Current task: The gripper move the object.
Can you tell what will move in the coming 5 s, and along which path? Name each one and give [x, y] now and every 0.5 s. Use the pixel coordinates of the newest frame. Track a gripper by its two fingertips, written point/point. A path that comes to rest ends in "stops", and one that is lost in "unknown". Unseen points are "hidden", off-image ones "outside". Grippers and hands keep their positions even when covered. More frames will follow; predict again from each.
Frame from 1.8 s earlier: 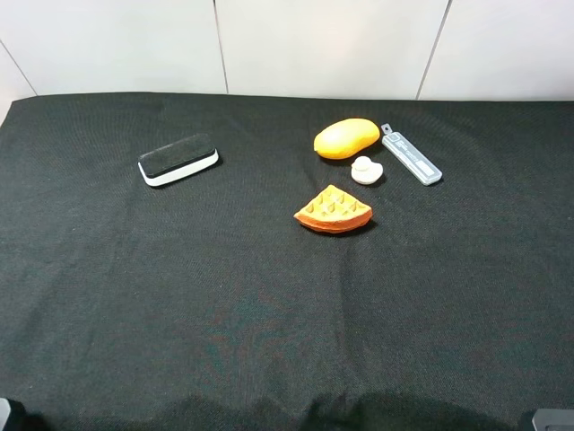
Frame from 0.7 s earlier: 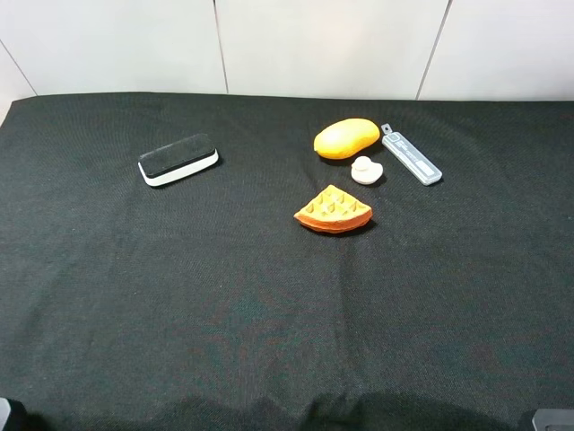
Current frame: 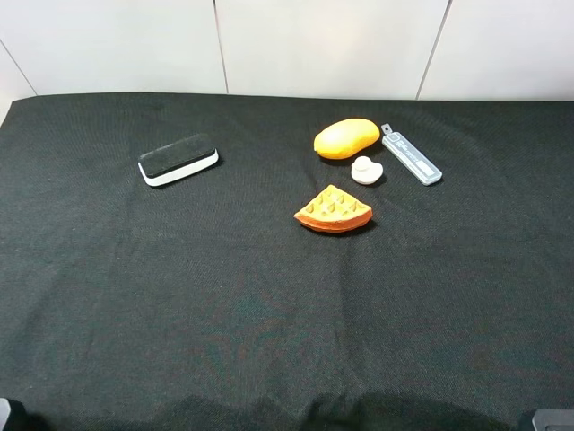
black robot gripper: outside outside outside outside [40, 136]/[45, 127] [91, 134]/[94, 127] [142, 133]/[143, 127] [154, 146]/[154, 135] [166, 159]/[165, 143] [178, 167]/[173, 144] [183, 172]/[175, 146]

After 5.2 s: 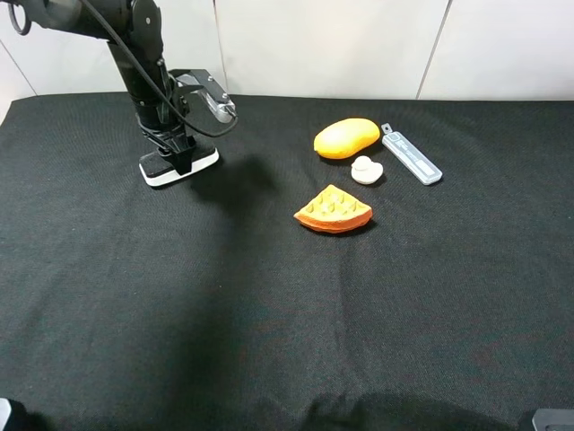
black and white board eraser: [178, 160] [179, 159] [179, 162] [179, 162] [179, 162] [180, 162] [185, 158] [200, 142] [241, 163] [280, 177] [314, 199]
black robot gripper: [184, 174]/[176, 147] [185, 174]/[177, 147] [185, 171]/[176, 145] [185, 172]/[176, 145] [185, 180]/[174, 151] [186, 181]/[174, 154] [191, 177]/[180, 150] [207, 161]/[196, 134] [246, 181]/[238, 155] [283, 200]/[277, 168] [317, 223]/[312, 189]

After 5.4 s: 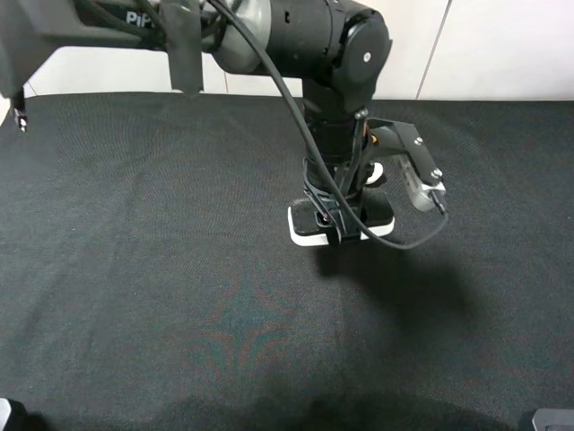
black and white board eraser: [341, 217] [363, 234] [369, 232] [362, 245] [357, 255] [352, 260] stops
black robot gripper: [344, 242]/[340, 207] [366, 261]/[361, 222] [372, 260]/[366, 221] [367, 270]/[360, 234] [362, 279]/[356, 245] [358, 283]/[352, 249] [357, 285]/[351, 251] [357, 285]/[351, 251] [360, 289]/[349, 241] [363, 287]/[351, 233] [379, 260]/[364, 204]

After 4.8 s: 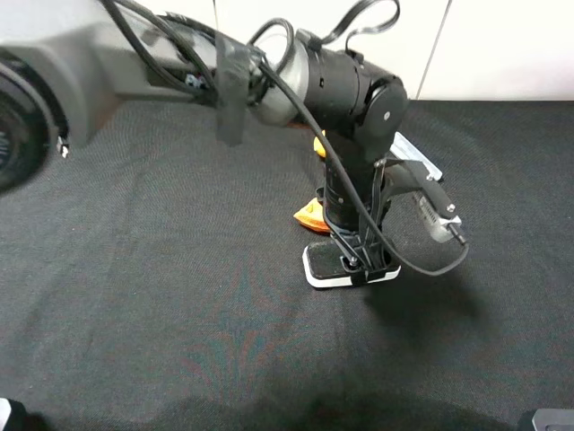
black robot gripper: [366, 283]/[353, 228] [393, 227]/[376, 170] [310, 190]/[304, 150] [224, 155]/[228, 132] [64, 179]/[72, 163] outside outside outside outside outside outside

